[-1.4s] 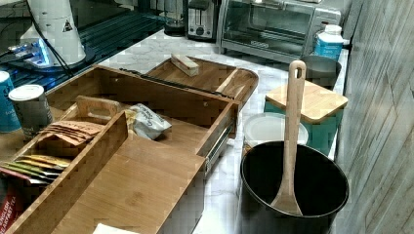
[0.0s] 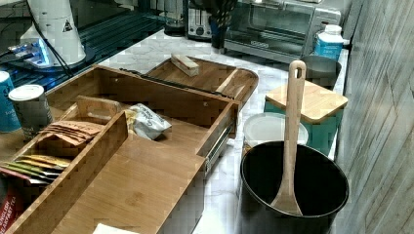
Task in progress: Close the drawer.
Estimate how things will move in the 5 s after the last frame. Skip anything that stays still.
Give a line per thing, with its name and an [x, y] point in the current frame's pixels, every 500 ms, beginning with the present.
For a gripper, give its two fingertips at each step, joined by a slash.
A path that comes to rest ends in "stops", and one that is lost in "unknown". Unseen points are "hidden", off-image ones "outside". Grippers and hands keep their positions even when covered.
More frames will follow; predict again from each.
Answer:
wooden drawer with black handle: [141, 122] [141, 122] [141, 122] [141, 122] [140, 122] [139, 123] [130, 131] [110, 150] [88, 172] [79, 181] [79, 181]
white snack packet: [148, 122] [148, 122] [148, 122] [147, 122] [147, 122] [146, 123] [136, 130] hidden hidden hidden hidden
black robot gripper: [216, 48]/[219, 48] [210, 61]/[214, 62] [205, 75]/[208, 76] [198, 86]/[202, 87] [190, 88]/[193, 89] [181, 89]/[185, 90] [173, 97]/[177, 98] [156, 115]/[161, 116] [141, 134]/[146, 136] [136, 142]/[142, 143] [137, 141]/[142, 142]

